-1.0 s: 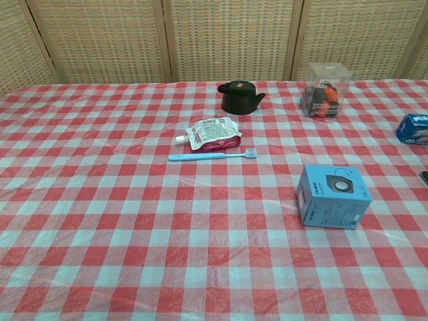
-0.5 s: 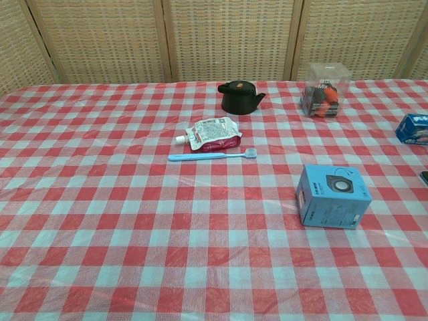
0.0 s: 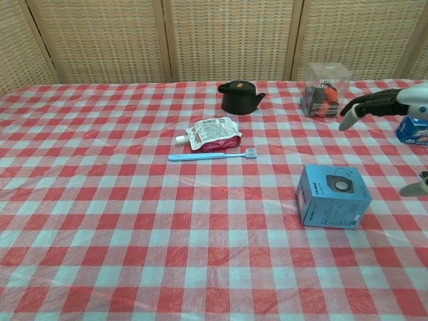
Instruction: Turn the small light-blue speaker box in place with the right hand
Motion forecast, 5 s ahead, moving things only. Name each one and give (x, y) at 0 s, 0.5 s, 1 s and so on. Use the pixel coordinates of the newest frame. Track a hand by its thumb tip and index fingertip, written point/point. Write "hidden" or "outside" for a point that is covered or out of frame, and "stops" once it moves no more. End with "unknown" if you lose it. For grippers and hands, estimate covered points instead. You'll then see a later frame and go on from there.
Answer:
small light-blue speaker box: (332, 196) (332, 196) (332, 196) (327, 189) (331, 216) (339, 232) (330, 209) (330, 209) (324, 200) (320, 201) (322, 211)
five-fingered robot hand: (400, 193)/(340, 129) (342, 209)/(294, 156) (334, 210)/(298, 170) (327, 194)/(300, 163) (332, 206)/(296, 183) (339, 216)/(298, 187) (342, 183)/(283, 114) (363, 222)/(291, 152) (344, 215)/(300, 171) (328, 200)/(302, 175) (329, 200)/(298, 173)

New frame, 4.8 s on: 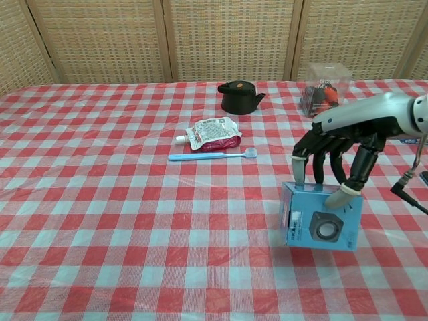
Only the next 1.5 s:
small light-blue speaker box: (321, 215) (324, 205) (327, 198) (327, 198)
five-fingered robot hand: (326, 204)/(300, 185) (332, 194)/(295, 155) (341, 178)/(295, 123) (360, 148)/(308, 88)

